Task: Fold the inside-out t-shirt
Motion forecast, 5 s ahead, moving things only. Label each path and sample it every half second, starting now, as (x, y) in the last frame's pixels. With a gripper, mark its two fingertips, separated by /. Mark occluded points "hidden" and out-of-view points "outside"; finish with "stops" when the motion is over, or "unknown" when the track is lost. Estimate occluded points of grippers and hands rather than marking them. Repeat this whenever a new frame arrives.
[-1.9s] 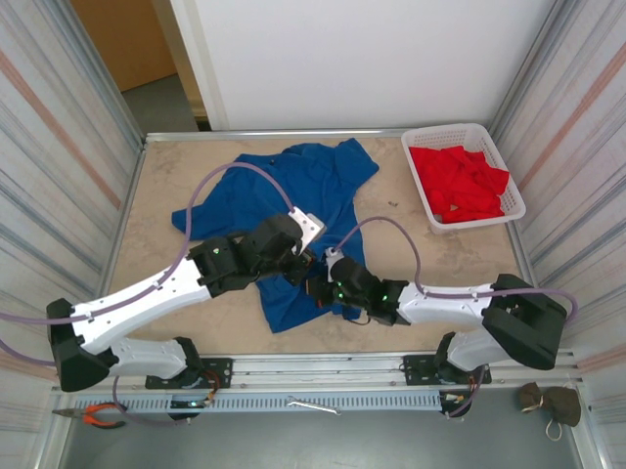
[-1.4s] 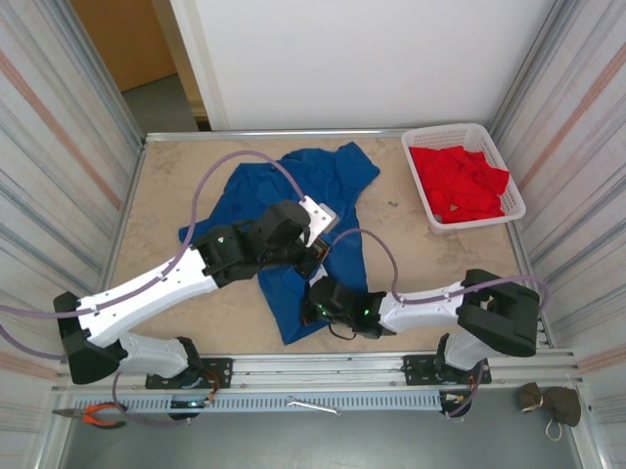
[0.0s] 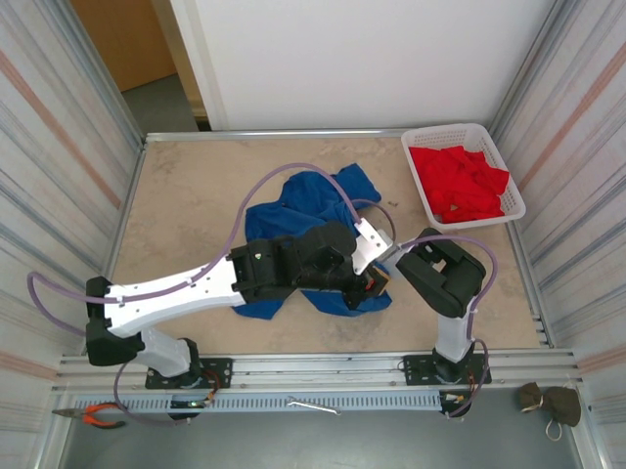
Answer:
blue t-shirt: (310, 246) (315, 251) (323, 254) (329, 253) (327, 251) (314, 243) (307, 246) (309, 260) (309, 260) (309, 252) (310, 211)
robot's left gripper: (388, 282)/(388, 282) (409, 282)/(409, 283) (408, 269)/(408, 269) (401, 254)/(401, 254) (393, 243)/(393, 243) (269, 177)/(269, 177) (225, 208)/(235, 200) (235, 204)/(253, 195) (271, 256)/(293, 256) (304, 224)/(304, 224) (295, 176)/(295, 176)
robot's right gripper: (295, 250)/(298, 251) (283, 228)/(302, 237) (281, 222)/(304, 235) (295, 219)/(319, 239) (310, 235)/(310, 235) (302, 244)/(303, 244) (294, 204)/(294, 204) (306, 184)/(307, 185) (314, 255)/(331, 258) (333, 270)/(338, 272) (338, 233)/(356, 237)

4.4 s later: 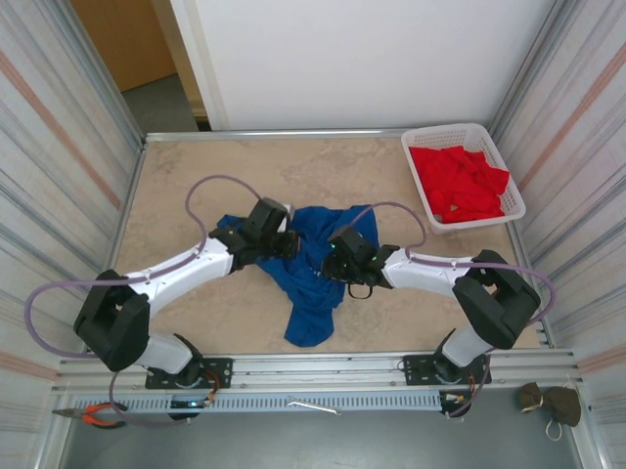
blue t-shirt: (309, 260) (310, 219) (309, 222) (310, 232) (322, 225) (330, 220) (328, 223) (330, 224) (323, 225) (313, 226) (315, 226)
robot's left gripper: (295, 244)/(296, 244) (300, 178)/(300, 178) (299, 184)/(299, 184) (293, 184)/(293, 184) (267, 198)/(285, 191) (292, 225)/(320, 228) (284, 210)/(312, 213) (289, 206)/(316, 210) (315, 186)/(315, 186) (311, 176)/(311, 176) (312, 178)/(312, 178)
robot's right gripper: (327, 268)/(334, 270) (335, 244)/(353, 249) (322, 206)/(340, 203) (317, 193)/(317, 193) (327, 164)/(327, 164) (333, 173)/(333, 173) (341, 176)/(341, 176) (341, 177)/(341, 177) (358, 189)/(358, 189) (352, 200)/(365, 206) (319, 209)/(336, 209)

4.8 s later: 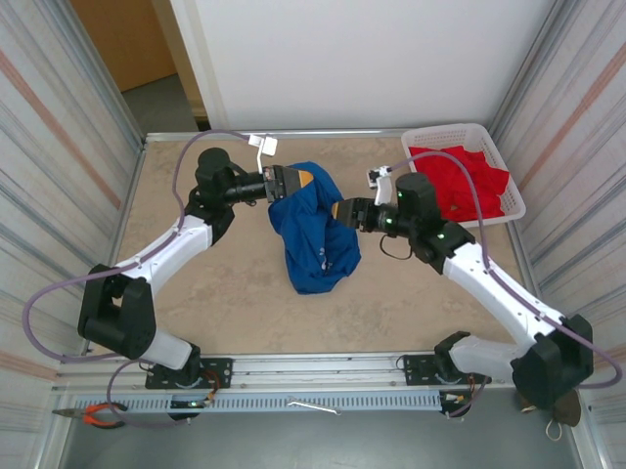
blue t-shirt: (314, 228) (317, 223) (319, 219) (324, 218) (323, 220) (328, 224) (327, 218) (319, 211) (312, 208) (321, 218) (340, 234)
robot's left gripper: (312, 178)/(312, 178) (313, 181)/(313, 181) (282, 169)/(285, 167) (285, 208)/(300, 201) (289, 221)/(309, 213) (311, 207)/(332, 207) (317, 188)/(318, 188) (313, 160)/(313, 160) (315, 159)/(315, 159) (268, 192)/(268, 192) (268, 205)/(280, 196)
robot's right gripper: (335, 208)/(345, 208) (319, 189)/(338, 191) (332, 177)/(332, 177) (329, 170)/(330, 170) (329, 178)/(329, 178) (328, 178)/(328, 178) (354, 172)/(354, 172) (355, 185)/(367, 194) (317, 191)/(333, 191) (338, 210)/(338, 210) (338, 213)/(344, 214)

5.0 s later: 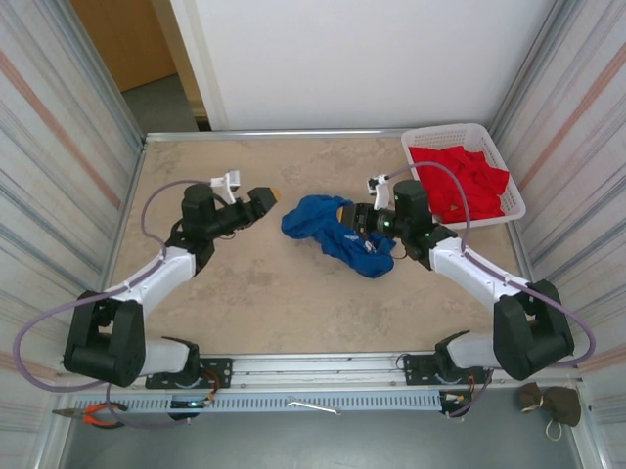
blue t-shirt: (340, 234) (333, 244) (332, 245) (334, 245) (340, 234) (328, 231) (314, 230) (316, 230) (326, 233) (333, 238) (340, 242)
robot's left gripper: (268, 205)/(279, 196) (292, 229)/(315, 228) (256, 249)/(281, 241) (283, 256)/(307, 252) (305, 213)/(305, 213) (291, 190)/(291, 190) (292, 188)/(292, 188) (291, 190)/(291, 190) (263, 200)/(274, 190) (300, 212)/(315, 212) (320, 222)/(320, 222)
robot's right gripper: (338, 213)/(344, 213) (349, 235)/(363, 238) (306, 254)/(326, 251) (325, 253)/(328, 252) (358, 227)/(358, 227) (352, 245)/(373, 250) (320, 216)/(333, 215) (319, 212)/(320, 212) (326, 192)/(326, 192) (327, 199)/(327, 199) (341, 197)/(341, 197)

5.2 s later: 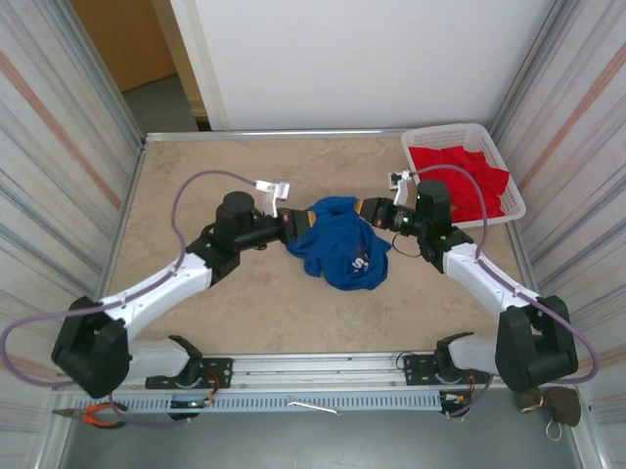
blue t-shirt: (342, 244) (343, 246) (339, 247) (337, 245) (335, 242) (334, 241) (333, 241) (330, 240) (329, 239) (320, 210) (305, 178)
robot's left gripper: (314, 217)/(315, 217) (303, 229)/(317, 236) (321, 213)/(338, 224) (327, 220)/(327, 220) (320, 192)/(320, 192) (315, 193)/(315, 193) (315, 196)/(315, 196) (302, 190)/(302, 190) (305, 190)/(305, 190) (287, 162)/(287, 162) (257, 151)/(264, 145)
robot's right gripper: (356, 205)/(356, 205) (351, 206)/(351, 206) (341, 207)/(341, 207) (341, 209)/(341, 209) (340, 203)/(350, 206) (337, 204)/(351, 203) (326, 193)/(326, 193) (336, 190)/(340, 190) (309, 208)/(321, 209) (325, 145)/(325, 145) (329, 128)/(329, 128)

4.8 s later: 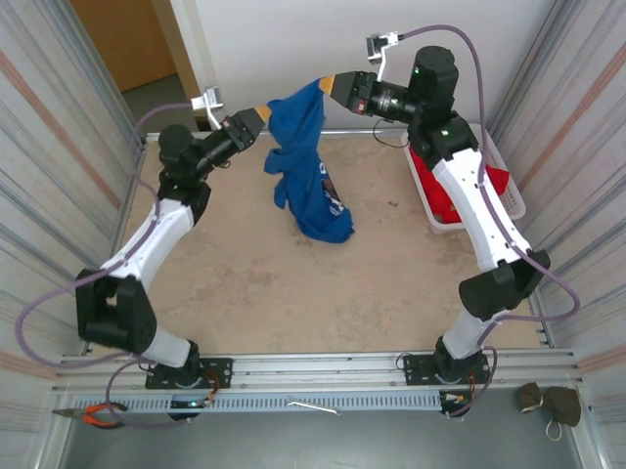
blue t-shirt: (307, 168) (301, 192) (296, 216) (296, 219) (297, 217) (298, 214) (298, 211) (295, 210) (290, 212) stops
robot's left gripper: (267, 113)/(269, 112) (256, 226)/(267, 216) (267, 237)/(285, 235) (290, 276)/(311, 282) (288, 264)/(301, 268) (272, 256)/(297, 264) (289, 261)/(314, 269) (287, 234)/(287, 234) (241, 232)/(241, 232) stops
robot's right gripper: (324, 83)/(324, 83) (301, 251)/(308, 251) (318, 223)/(333, 224) (324, 234)/(324, 234) (314, 204)/(315, 204) (306, 201)/(306, 201) (302, 195)/(302, 195) (282, 160)/(287, 164) (284, 201)/(293, 204) (254, 219)/(267, 217) (264, 231)/(277, 222)

